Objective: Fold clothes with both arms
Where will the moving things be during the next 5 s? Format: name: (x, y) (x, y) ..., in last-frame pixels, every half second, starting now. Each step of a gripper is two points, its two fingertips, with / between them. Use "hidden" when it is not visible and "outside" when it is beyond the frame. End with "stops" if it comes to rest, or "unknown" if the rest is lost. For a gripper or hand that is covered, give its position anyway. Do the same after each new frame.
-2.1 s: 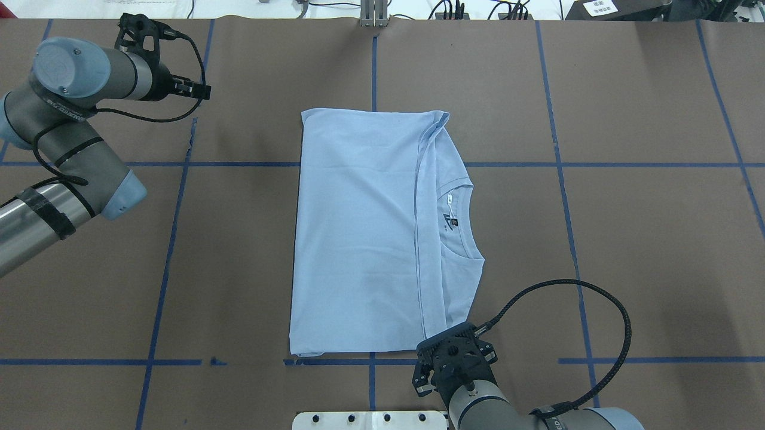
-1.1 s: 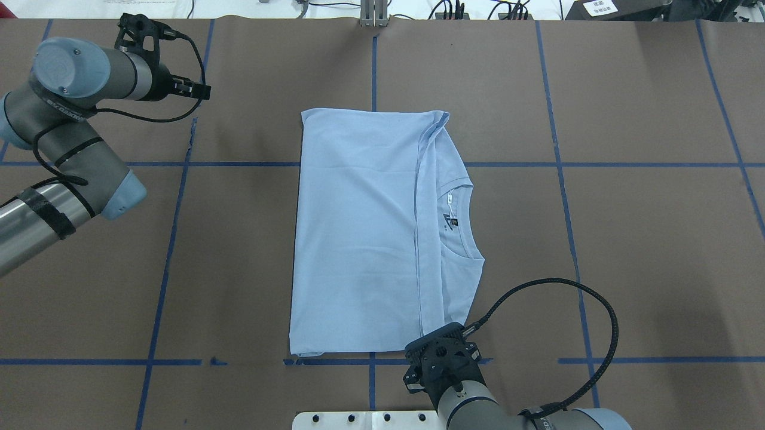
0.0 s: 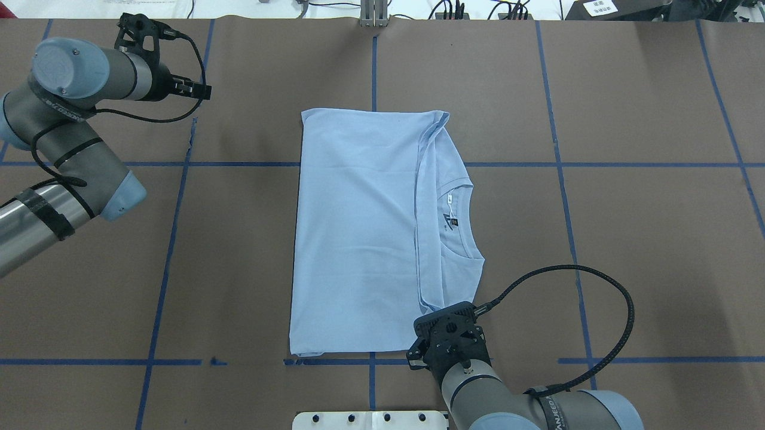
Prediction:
robot's left gripper: (169, 80)/(209, 91) (171, 82)/(211, 92) (173, 83)/(212, 94) (176, 85)/(215, 96) (188, 93)/(227, 100) (220, 172)/(260, 171) (265, 278)/(306, 270) (291, 328)/(312, 322) (298, 347)/(318, 342) (302, 354)/(321, 350) (302, 355)/(322, 351)
robot's right gripper: (439, 322)/(439, 322) (478, 326)/(479, 326) (481, 341)/(482, 341) (472, 343)/(486, 344) (449, 318)/(490, 326) (450, 276)/(493, 290) (464, 247)/(505, 265) (469, 243)/(509, 261) stops

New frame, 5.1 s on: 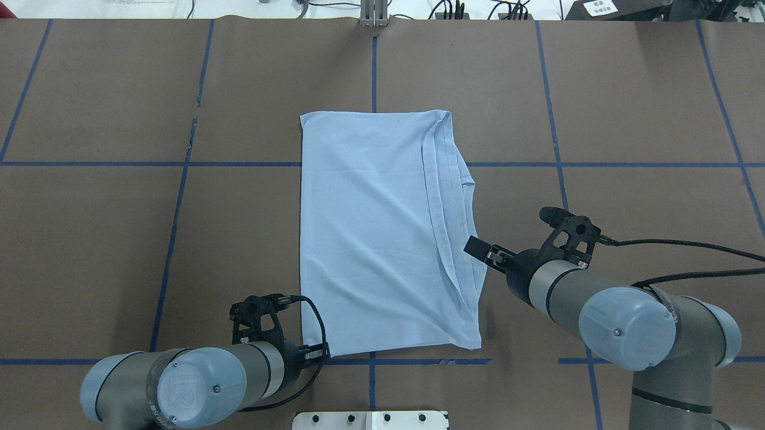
robot's left gripper: (303, 355)/(322, 351) (304, 355)/(323, 351) (306, 355)/(324, 351) (312, 354)/(325, 351) (319, 351)/(320, 351) (320, 351)/(321, 351) stops
robot's right gripper: (471, 243)/(511, 262) (471, 243)/(511, 262) (471, 244)/(511, 262) (471, 244)/(511, 262) (461, 246)/(500, 268) (423, 270)/(465, 292) (427, 301)/(467, 330) (428, 313)/(460, 343) (425, 314)/(456, 343) (423, 314)/(452, 343) (424, 314)/(447, 338)

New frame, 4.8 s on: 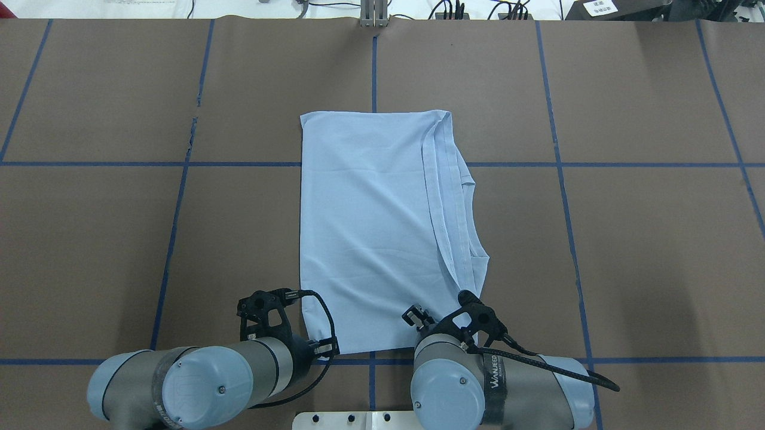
light blue T-shirt: (386, 235) (386, 235) (387, 234) (387, 233) (384, 256) (380, 279) (379, 280) (380, 260) (380, 253) (381, 249) (383, 240)
robot's left gripper: (323, 346)/(324, 346) (323, 346)/(324, 346) (324, 346)/(325, 346) (325, 343)/(326, 343) (307, 358)/(308, 358) (292, 345)/(293, 345) (303, 278)/(304, 278) (311, 214)/(312, 213) (319, 190)/(320, 190) (323, 189)/(324, 189) (315, 184)/(316, 184)
robot's right gripper: (423, 315)/(448, 340) (427, 316)/(441, 331) (433, 313)/(434, 314) (429, 305)/(430, 307) (441, 329)/(443, 330) (452, 333)/(453, 334) (436, 292)/(437, 294) (434, 247)/(435, 248) (435, 210)/(436, 212) (428, 190)/(429, 191) (432, 183)/(433, 184)

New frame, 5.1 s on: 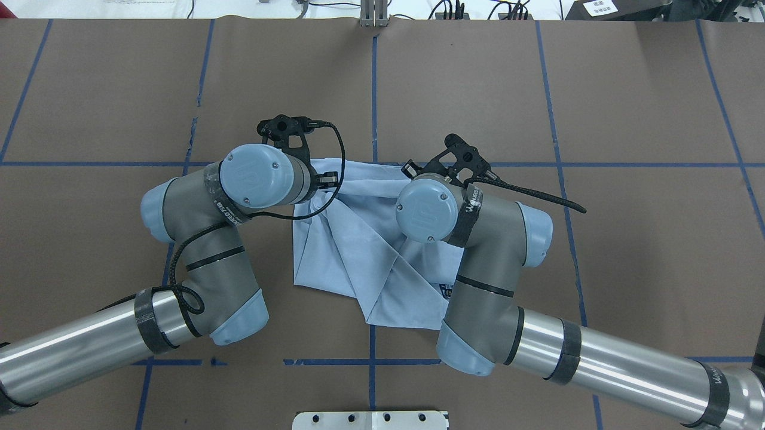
robot's left gripper: (315, 184)/(316, 184) (294, 166)/(320, 168) (273, 158)/(315, 163) (299, 217)/(342, 217) (334, 281)/(364, 277) (346, 309)/(375, 304) (354, 316)/(378, 312) (357, 317)/(380, 313) (360, 318)/(380, 314) (362, 319)/(379, 316) (367, 319)/(379, 316)
robot's right gripper: (432, 182)/(434, 184) (413, 171)/(440, 186) (394, 200)/(438, 214) (417, 190)/(464, 195) (441, 168)/(488, 173) (445, 167)/(492, 171) stops

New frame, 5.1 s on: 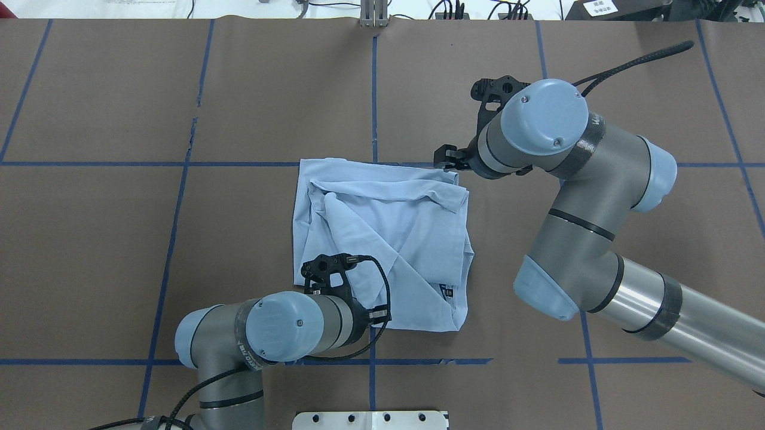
light blue T-shirt: (384, 239) (384, 239) (384, 235) (383, 230) (383, 224) (383, 219) (385, 217) (385, 216) (385, 216) (384, 215) (380, 209)
robot's left gripper: (369, 318)/(377, 317) (374, 316)/(375, 316) (385, 286)/(386, 286) (401, 226)/(402, 225) (421, 174)/(423, 174) (425, 157)/(427, 156) (393, 150)/(427, 145) (338, 153)/(380, 152) (329, 166)/(364, 165) (346, 201)/(373, 199) (356, 199)/(358, 199)
robot's right gripper: (447, 167)/(494, 171) (448, 167)/(495, 171) (453, 162)/(500, 166) (471, 150)/(519, 153) stops

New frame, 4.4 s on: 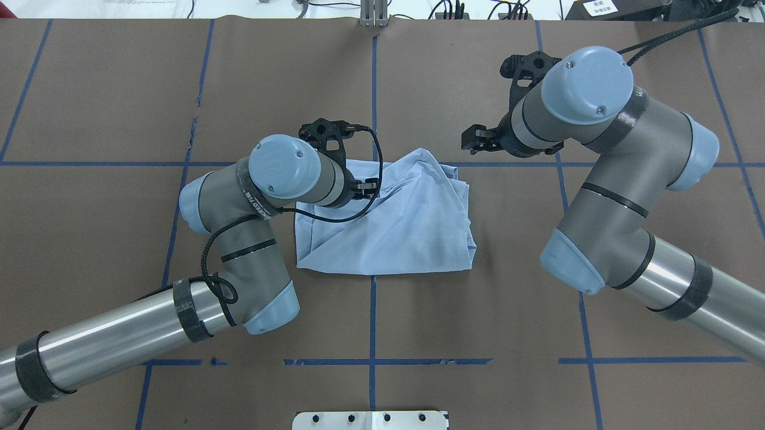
light blue T-shirt: (385, 216) (381, 211) (377, 205) (374, 200) stops
robot's left gripper: (342, 195)/(371, 194) (355, 203)/(363, 202) (342, 172)/(343, 172) (320, 133)/(322, 132) (315, 129)/(341, 128) (267, 124)/(315, 131) (119, 76)/(174, 101) outside outside outside outside
robot's right gripper: (474, 150)/(521, 152) (474, 150)/(522, 152) (474, 150)/(522, 152) (474, 150)/(522, 153) (476, 148)/(523, 151) (520, 125)/(569, 126) (686, 88)/(740, 77) outside outside outside outside

